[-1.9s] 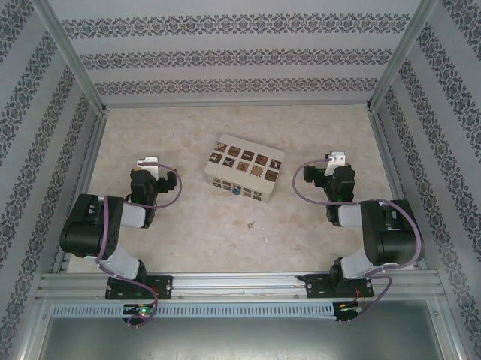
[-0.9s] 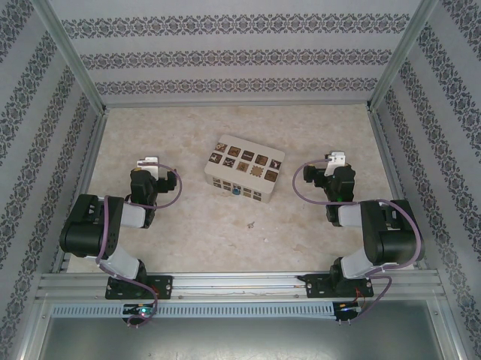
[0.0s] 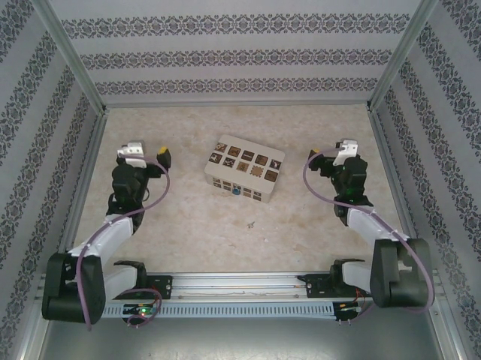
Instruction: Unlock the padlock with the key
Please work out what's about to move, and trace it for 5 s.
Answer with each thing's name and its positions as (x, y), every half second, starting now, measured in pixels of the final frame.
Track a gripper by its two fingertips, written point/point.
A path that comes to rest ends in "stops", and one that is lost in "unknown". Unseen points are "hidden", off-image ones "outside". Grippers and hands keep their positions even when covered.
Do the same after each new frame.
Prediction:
beige box with picture tiles: (245, 168) (245, 168) (245, 168) (242, 170) (238, 174) (234, 179) stops
small blue padlock: (236, 191) (236, 191) (235, 191) (232, 192) (228, 197) (223, 201) stops
robot's left gripper: (135, 149)/(163, 148) (167, 153)/(186, 147) (204, 154)/(219, 149) (209, 159)/(226, 154) (201, 166)/(219, 162) (195, 164)/(214, 160) (176, 176)/(197, 174) (174, 202)/(193, 197) stops
robot's right gripper: (316, 150)/(342, 152) (293, 157)/(310, 166) (271, 160)/(288, 168) (259, 168)/(275, 174) (250, 183)/(267, 187) (255, 186)/(275, 190) (260, 200)/(277, 199) (247, 229)/(259, 224) (244, 229)/(253, 224) stops

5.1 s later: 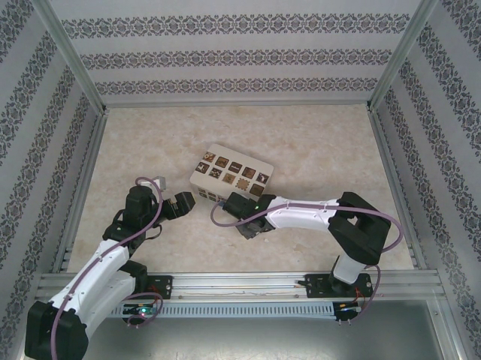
small silver key: hidden hidden hidden hidden hidden hidden hidden hidden (239, 187) (250, 180) (250, 181)
robot's left gripper: (173, 203)/(193, 197) (172, 204)/(191, 198) (172, 203)/(191, 197) (172, 202)/(192, 196) (171, 203)/(191, 197) (171, 203)/(191, 197) (171, 200)/(191, 193) (186, 200)/(197, 190) (210, 194)/(218, 189) (216, 187)/(227, 190) (219, 184)/(228, 180)
robot's right gripper: (247, 229)/(255, 223) (247, 227)/(253, 222) (245, 227)/(250, 223) (247, 228)/(252, 223) (248, 231)/(252, 227) (250, 229)/(250, 229) (248, 222)/(248, 222) (239, 209)/(239, 209) (244, 183)/(244, 183) (254, 177)/(254, 177) (253, 178)/(253, 178)

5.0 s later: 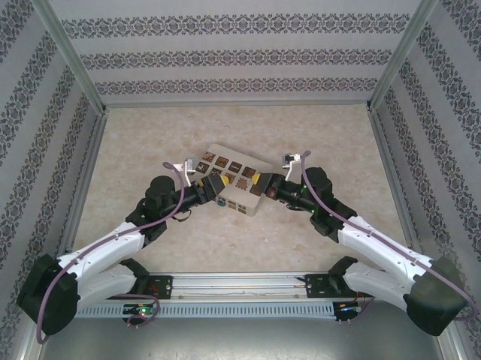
small silver key: (250, 181) (233, 180) (222, 178) (223, 178) (224, 179) (225, 179) (223, 178) stops
robot's left gripper: (219, 184)/(228, 180) (225, 182)/(225, 167) (228, 182)/(226, 166) (228, 179)/(225, 168) (227, 177)/(225, 171) (226, 176)/(225, 172) (224, 180)/(222, 172) (222, 181)/(219, 169) (221, 179)/(218, 170) (221, 178)/(219, 172) (220, 178)/(219, 174)
robot's right gripper: (253, 178)/(253, 178) (236, 178)/(236, 178) (225, 176)/(225, 176) (226, 178)/(226, 178) (227, 179)/(227, 179) (228, 179)/(228, 179) (226, 177)/(226, 177) (218, 173)/(218, 173) (218, 175)/(218, 175) (219, 179)/(219, 179) (221, 180)/(221, 180)

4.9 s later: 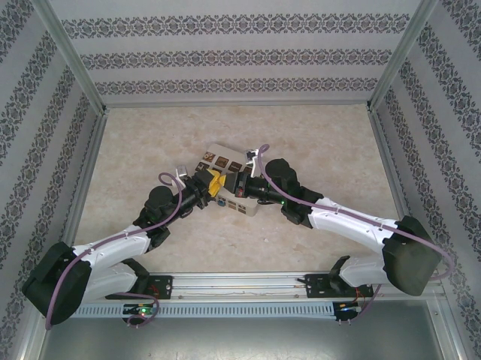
small silver key: (220, 179) (221, 179) (221, 179) (222, 179) (223, 179) (224, 182) (224, 182) (225, 182) (224, 183) (212, 189) (200, 195)
robot's left gripper: (220, 179)/(219, 173) (220, 177)/(219, 175) (219, 177)/(219, 176) (219, 176)/(219, 176) (220, 176)/(220, 176) (222, 179)/(222, 179) (222, 179)/(222, 179) (223, 180)/(223, 180) (219, 179)/(224, 179) (193, 185)/(207, 187) (186, 202)/(206, 206)
robot's right gripper: (220, 180)/(220, 180) (222, 181)/(222, 181) (222, 180)/(222, 180) (228, 181)/(230, 181) (236, 182)/(241, 181) (226, 187)/(229, 185) (223, 189)/(226, 188) (220, 189)/(221, 189) (221, 188)/(221, 188) (238, 190)/(238, 190) (244, 187)/(244, 187)

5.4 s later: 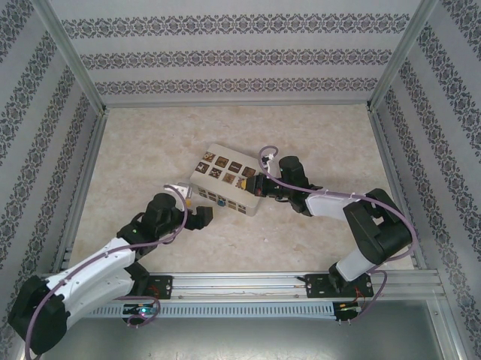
beige box with picture tiles: (232, 179) (232, 179) (232, 179) (232, 179) (232, 178) (233, 178) (233, 178) (234, 177) (235, 177) (238, 176) (240, 175)
small silver key: (191, 200) (199, 200) (210, 200) hidden hidden hidden hidden hidden hidden hidden hidden
robot's left gripper: (191, 203)/(211, 208) (200, 204)/(215, 209) (212, 203)/(224, 208) (217, 203)/(226, 206) (218, 201)/(226, 204) (220, 202)/(228, 204) (221, 202)/(228, 204) (222, 200)/(229, 202) (224, 200)/(229, 202) (227, 200)/(230, 201) (230, 199)/(234, 199)
robot's right gripper: (243, 184)/(243, 184) (243, 185)/(243, 185) (244, 185)/(244, 185) (243, 185)/(243, 185) (244, 185)/(244, 185) (244, 185)/(244, 185) (244, 185)/(244, 185) (244, 184)/(244, 184) (245, 185)/(245, 185) (250, 187)/(250, 187) (255, 200)/(255, 200)

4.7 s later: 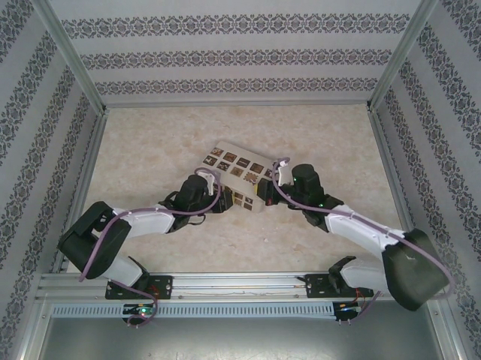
robot's right gripper: (254, 187)/(254, 187) (254, 211)/(254, 211) (251, 214)/(251, 214) (246, 211)/(246, 211) (245, 208)/(245, 208) (243, 206)/(243, 206) (243, 206)/(243, 206) (243, 204)/(243, 204) (243, 204)/(243, 204) (242, 203)/(242, 203) (239, 201)/(239, 201)

